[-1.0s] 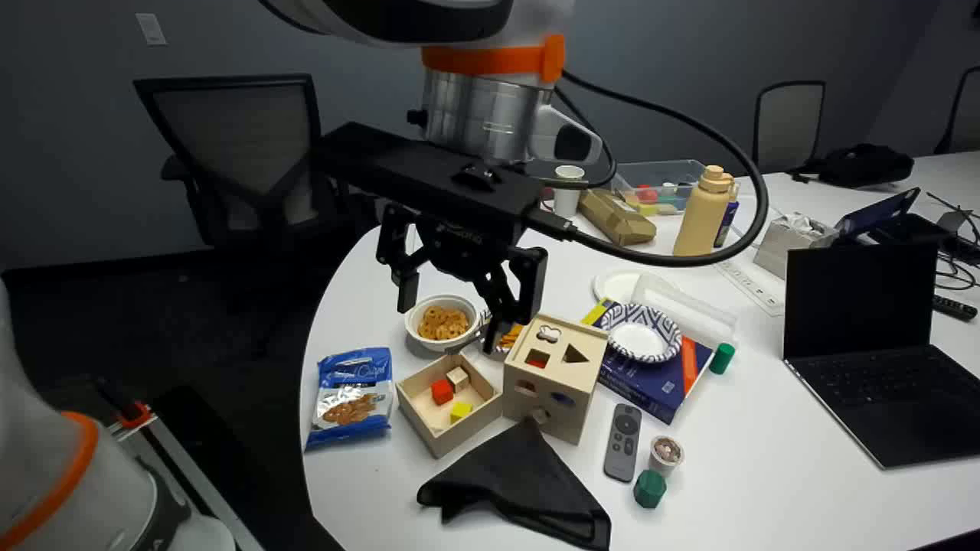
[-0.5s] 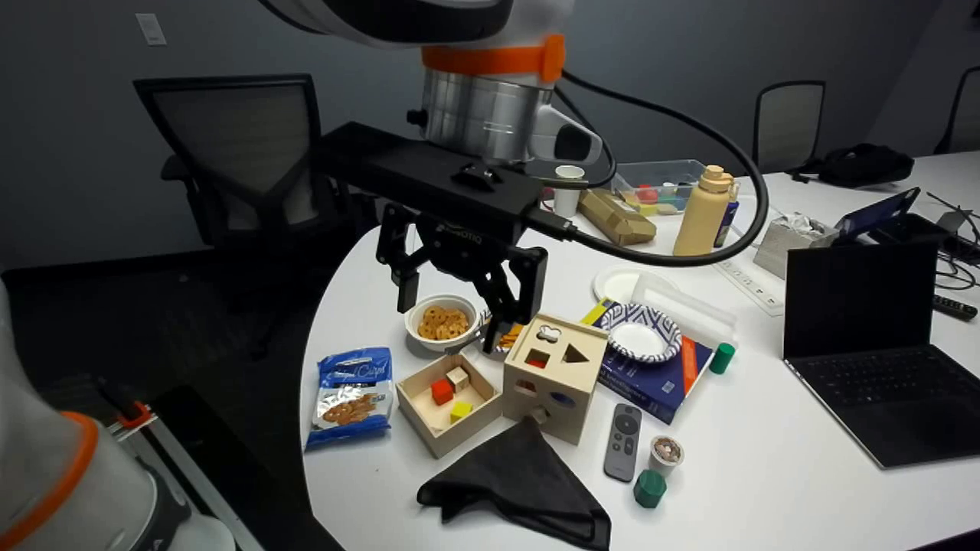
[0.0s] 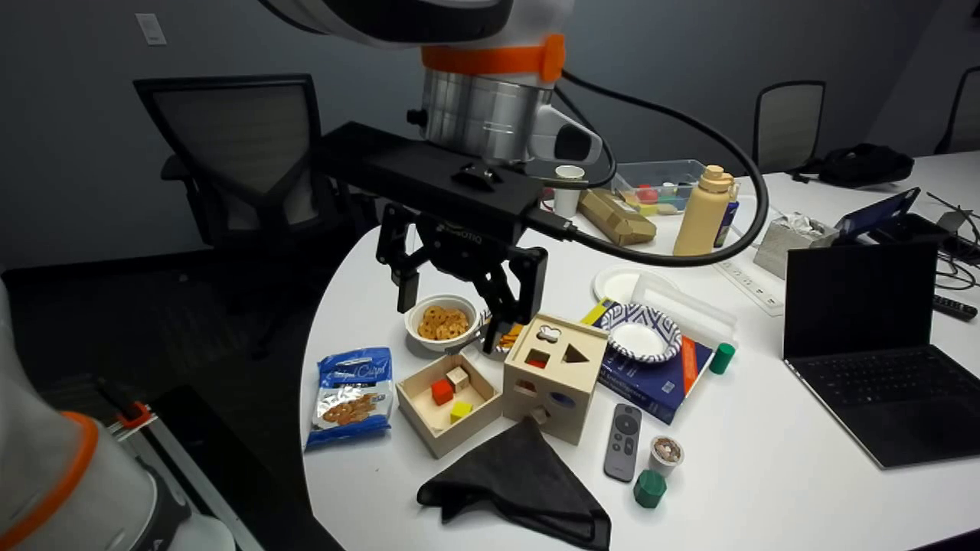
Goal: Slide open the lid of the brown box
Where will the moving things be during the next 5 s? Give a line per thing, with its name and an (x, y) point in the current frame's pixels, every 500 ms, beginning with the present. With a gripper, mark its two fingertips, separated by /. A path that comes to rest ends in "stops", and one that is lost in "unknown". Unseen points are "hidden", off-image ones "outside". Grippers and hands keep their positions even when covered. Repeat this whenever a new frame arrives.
gripper: (489, 349)/(410, 314) (487, 347)/(411, 310) (490, 305)/(441, 273) (492, 300)/(464, 268) (499, 342)/(478, 314) (517, 363)/(497, 334) (541, 358)/(520, 328) (553, 356)/(530, 327) (566, 362)/(542, 334) stops

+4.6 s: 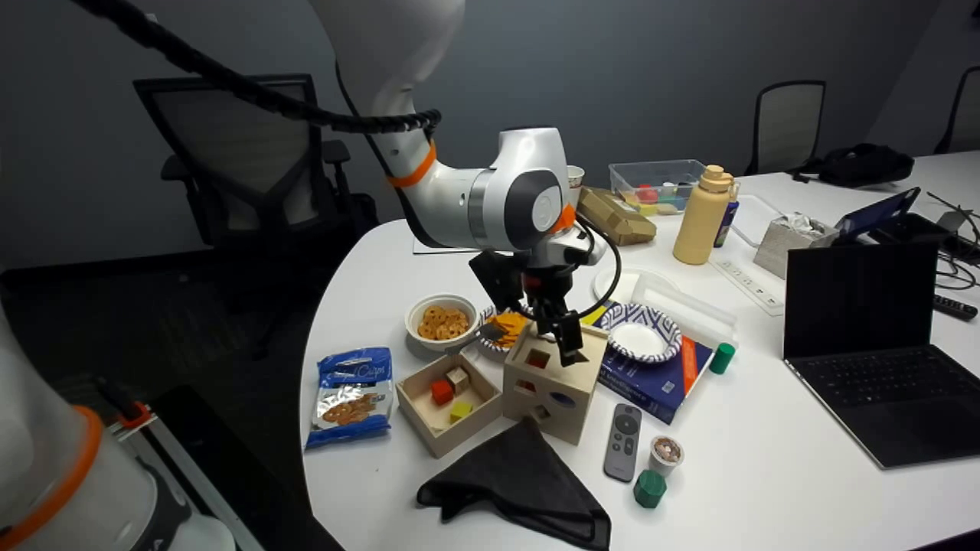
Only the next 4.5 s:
wooden lid with shape cutouts: (560, 350) (560, 350) (564, 352) (575, 357) (586, 360) (595, 364) (600, 366) stops
gripper: (568, 363)/(545, 335) (569, 366)/(546, 338) (576, 372)/(553, 344) (589, 376)/(565, 348) (600, 380)/(575, 352) (612, 379)/(585, 352) (619, 382)/(591, 355) (625, 379)/(596, 352) (628, 367)/(599, 341) (608, 325)/(580, 302)

